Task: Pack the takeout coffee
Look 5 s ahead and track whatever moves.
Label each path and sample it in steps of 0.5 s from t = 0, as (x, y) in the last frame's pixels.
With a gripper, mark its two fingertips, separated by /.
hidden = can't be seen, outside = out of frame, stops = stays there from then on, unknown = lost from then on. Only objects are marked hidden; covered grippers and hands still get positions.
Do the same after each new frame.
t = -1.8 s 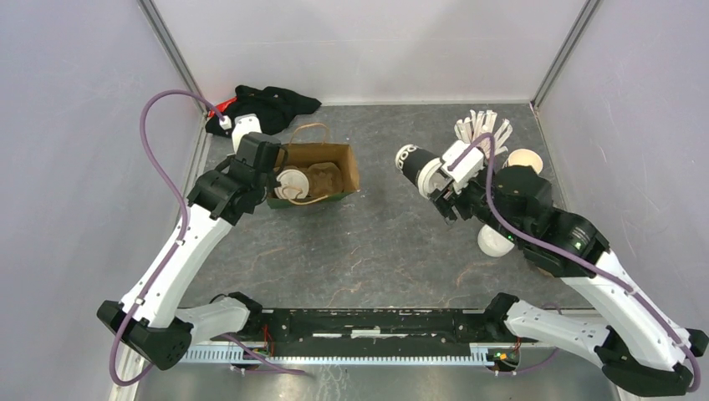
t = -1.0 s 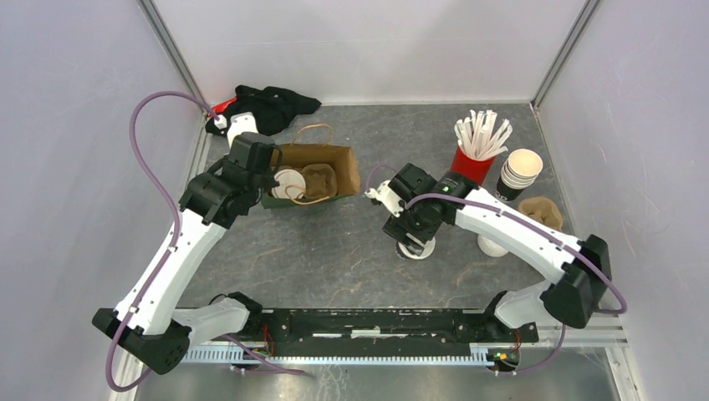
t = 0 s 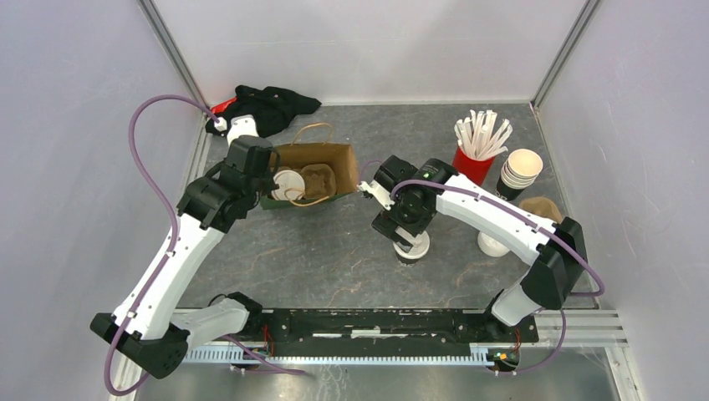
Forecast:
green paper bag: (310, 176) (310, 178) (309, 179) (309, 178) (309, 177) (309, 177) (318, 177) (332, 182) (340, 194) (345, 196) (351, 198)
black coffee cup with white lid: (411, 246) (413, 246) (413, 246) (410, 246) (410, 246) (410, 246) (411, 234) (386, 190) (353, 192) hidden hidden
white-lidded coffee cup: (288, 185) (287, 186) (285, 187) (286, 186) (286, 186) (286, 186) (297, 188) (315, 192) (326, 197) hidden hidden
brown pulp cup carrier: (306, 182) (305, 183) (304, 185) (304, 184) (304, 184) (304, 184) (313, 183) (330, 186) (339, 194) hidden hidden
robot's left gripper: (263, 176)/(263, 176) (263, 176)/(263, 176) (261, 176)/(261, 176) (262, 177)/(262, 177) (263, 177)/(263, 177) (263, 177)/(263, 177) (278, 183)/(278, 183) (296, 193)/(296, 193) (302, 199)/(302, 199) (306, 203)/(306, 203) (312, 205)/(312, 205)
robot's right gripper: (404, 249)/(423, 223) (396, 251)/(421, 231) (394, 245)/(422, 228) (394, 239)/(424, 226) (396, 241)/(425, 230) (396, 242)/(423, 232) (402, 233)/(426, 220) (391, 196)/(409, 170) (363, 203)/(374, 172) (358, 209)/(359, 177) (367, 208)/(365, 179)

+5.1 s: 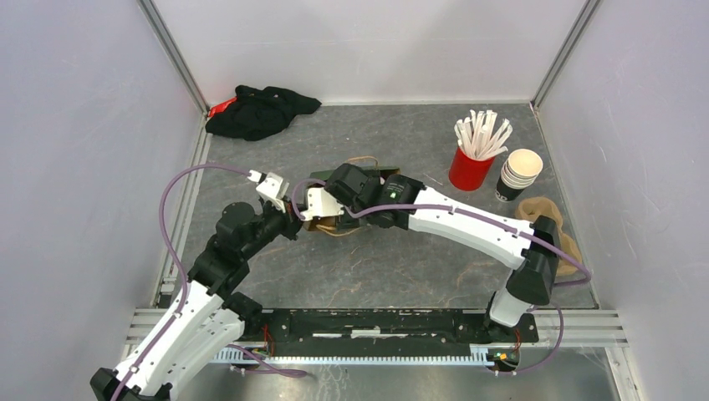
green paper bag: (352, 198) (350, 198) (347, 197) (347, 196) (347, 196) (346, 198) (343, 198) (345, 199) (358, 209) (359, 215) (352, 207)
white-lidded coffee cup: hidden hidden hidden hidden hidden (327, 203) (326, 205) (328, 210) (337, 219) (341, 226) (336, 217)
robot's left gripper: (312, 207)/(312, 207) (309, 210)/(309, 210) (310, 211)/(310, 211) (310, 212)/(310, 212) (310, 213)/(310, 213) (312, 217)/(312, 217) (312, 217)/(312, 217) (317, 218)/(317, 218) (325, 225)/(325, 225) (325, 224)/(325, 224) (319, 213)/(319, 213)
robot's right gripper: (368, 206)/(366, 177) (371, 199)/(367, 171) (369, 200)/(358, 175) (370, 191)/(360, 166) (370, 197)/(360, 172) (367, 190)/(359, 163) (364, 193)/(356, 168) (363, 199)/(356, 173) (375, 221)/(370, 194) (377, 232)/(374, 205) (369, 221)/(368, 195)

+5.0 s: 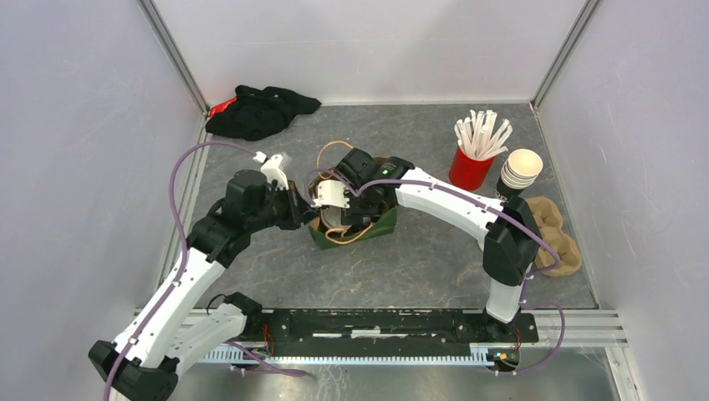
white wrapped straw: (479, 136) (479, 136) (479, 136) (479, 136) hidden hidden hidden (476, 136) (467, 112) (404, 158) (378, 169)
robot's left gripper: (319, 213)/(319, 213) (320, 212)/(320, 212) (323, 212)/(323, 212) (321, 204)/(321, 204) (316, 202)/(317, 202) (294, 201)/(312, 197) (284, 174)/(306, 173) (286, 174)/(308, 172) (284, 171)/(306, 170) stops
robot's right gripper: (369, 221)/(367, 195) (370, 225)/(370, 192) (367, 224)/(373, 191) (356, 211)/(369, 177) (400, 130)/(439, 108) (463, 138)/(489, 132) (457, 143)/(467, 140) (465, 135)/(465, 135) (483, 108)/(483, 108) (430, 154)/(430, 154) (394, 151)/(394, 151)

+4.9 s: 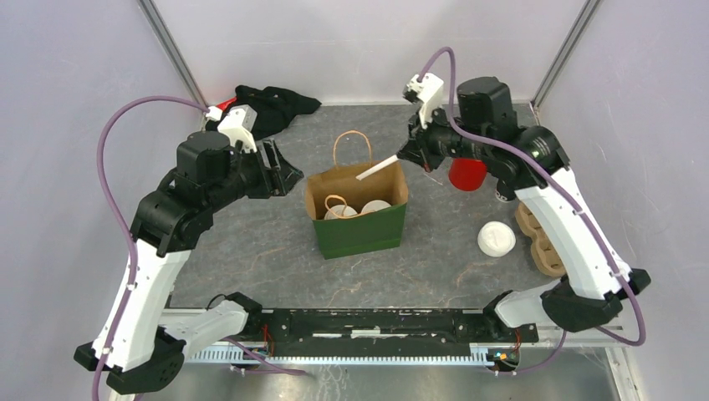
white wrapped straw: (379, 167) (369, 183) (369, 206) hidden hidden hidden hidden hidden hidden hidden hidden
white wrapped straw: hidden (486, 136) (486, 136) (486, 136) (486, 136) (486, 136) (489, 131) (469, 127) (413, 153) (381, 184) hidden
robot's right gripper: (397, 152)/(397, 152) (374, 167)/(374, 167) (364, 160)/(380, 145) (475, 130)/(492, 129) (474, 134)/(482, 133) (479, 134)/(486, 134) (489, 128)/(489, 128) (511, 100)/(511, 100) (428, 149)/(428, 149) (381, 183)/(381, 183) (358, 198)/(376, 174)

